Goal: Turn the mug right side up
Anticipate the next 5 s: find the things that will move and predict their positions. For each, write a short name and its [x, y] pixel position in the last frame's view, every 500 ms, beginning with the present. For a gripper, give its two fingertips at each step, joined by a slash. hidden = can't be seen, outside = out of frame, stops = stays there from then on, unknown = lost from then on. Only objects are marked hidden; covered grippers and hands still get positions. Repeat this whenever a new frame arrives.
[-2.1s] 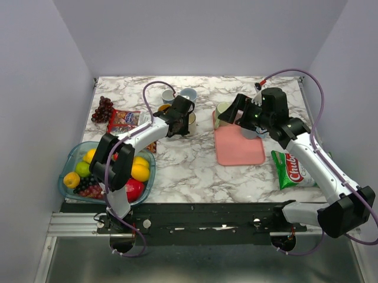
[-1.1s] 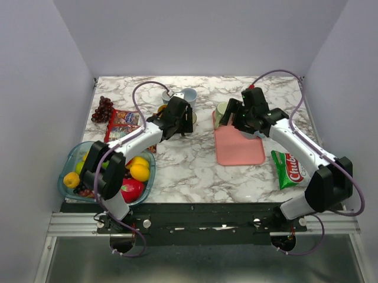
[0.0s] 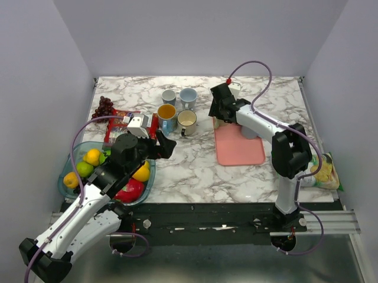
light green mug: [223, 114] [223, 116] [223, 119] [220, 125] [212, 124] [202, 115] [200, 113] [205, 115] [206, 119] [182, 124] [168, 143]
robot's left gripper: [158, 141]/[176, 142] [157, 142]/[174, 144] [156, 142]/[174, 143] [157, 143]/[175, 144] [173, 146]/[188, 147] [191, 140]/[203, 139] [199, 129]/[206, 128] [203, 128]/[205, 128] [201, 132]/[201, 132] [174, 137]/[175, 137] [164, 151]/[164, 151]
robot's right gripper: [214, 113]/[227, 117] [219, 119]/[225, 121] [223, 121]/[226, 121] [223, 130]/[225, 130] [216, 134]/[219, 134] [207, 124]/[208, 125] [205, 125]/[205, 126] [208, 127]/[208, 128] [207, 132]/[211, 136] [216, 139]/[229, 146] [216, 143]/[230, 150]

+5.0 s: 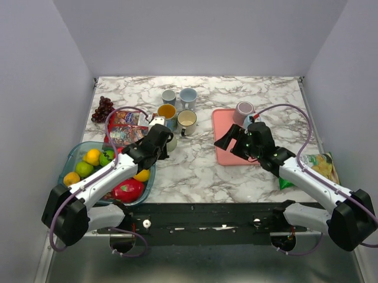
light blue faceted mug: [250, 127] [250, 127] [250, 127] [250, 127] [250, 127] [250, 127] [249, 128] [248, 129] [247, 128] [247, 128] [244, 124]
robot's left gripper: [164, 151]/[164, 151] [163, 154]/[164, 154] [159, 153]/[168, 153] [152, 144]/[171, 144] [159, 138]/[179, 142] [162, 140]/[181, 144] [164, 141]/[182, 146] stops
robot's right gripper: [216, 143]/[230, 150] [218, 143]/[234, 149] [226, 141]/[245, 144] [246, 133]/[267, 133] [251, 132]/[270, 126] [247, 132]/[263, 126] [245, 137]/[258, 133] [252, 137]/[258, 135] [253, 137]/[257, 136] [253, 137]/[256, 136] [250, 135]/[252, 134]

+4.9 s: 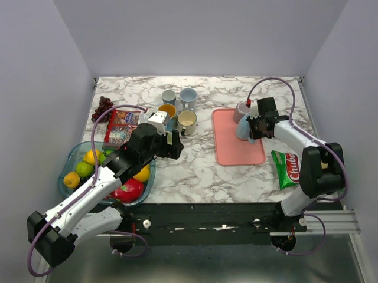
light blue faceted mug: [245, 128] [237, 109] [219, 110] [214, 108] [213, 106] [213, 104] [207, 111] [195, 125] [190, 139] hidden hidden
robot's left gripper: [165, 141]/[183, 146] [174, 141]/[191, 145] [198, 129]/[210, 133] [210, 127]/[213, 128] [210, 124]/[212, 126] [210, 123]/[210, 123] [205, 128]/[205, 128] [189, 138]/[190, 138] [187, 149]/[187, 149] [184, 154]/[185, 154] [181, 152]/[190, 154]
robot's right gripper: [252, 136]/[253, 135] [239, 121]/[240, 121] [217, 124]/[218, 123] [212, 124]/[213, 124] [210, 122]/[211, 122] [209, 120]/[210, 120] [206, 126]/[210, 126] [218, 130]/[232, 133] [225, 135]/[242, 140] [225, 139]/[244, 143] [226, 139]/[245, 144]

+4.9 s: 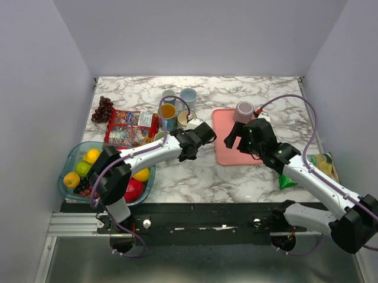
mauve mug with black handle: [243, 113] [243, 113] [243, 113] [241, 114] [239, 115] [237, 115] [237, 115] [232, 101] [217, 101] [208, 102] [207, 101]
robot's left gripper: [182, 154]/[188, 155] [178, 144]/[194, 147] [160, 137]/[182, 137] [157, 136]/[178, 137] [155, 138]/[177, 138] [154, 139]/[175, 139] [156, 139]/[177, 139] [177, 136]/[195, 138] [197, 121]/[209, 128] [200, 117]/[205, 122] [203, 117]/[205, 119]
robot's right gripper: [226, 140]/[244, 144] [232, 124]/[253, 124] [244, 126]/[261, 117] [242, 123]/[255, 112] [241, 126]/[249, 119] [245, 123]/[245, 123] [245, 126]/[246, 125] [238, 112]/[238, 112] [215, 120]/[215, 120] [209, 119]/[209, 119] [205, 120]/[205, 119]

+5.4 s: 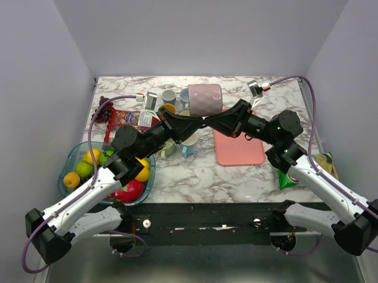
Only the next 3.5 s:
mauve mug with black handle: [205, 101] [186, 125] [170, 151] [168, 167] [170, 170] stops
robot's left gripper: [203, 118]/[203, 119] [184, 137]/[185, 137] [162, 168]/[163, 168] [163, 178]/[165, 178] [166, 182]/[167, 182] [160, 177]/[180, 178] [139, 147]/[161, 149] [130, 138]/[154, 141]
robot's right gripper: [204, 120]/[205, 119] [210, 129]/[221, 128] [218, 132]/[235, 133] [219, 134]/[237, 135] [221, 136]/[238, 138] [222, 136]/[240, 139] [235, 130]/[254, 132] [247, 119]/[267, 121]

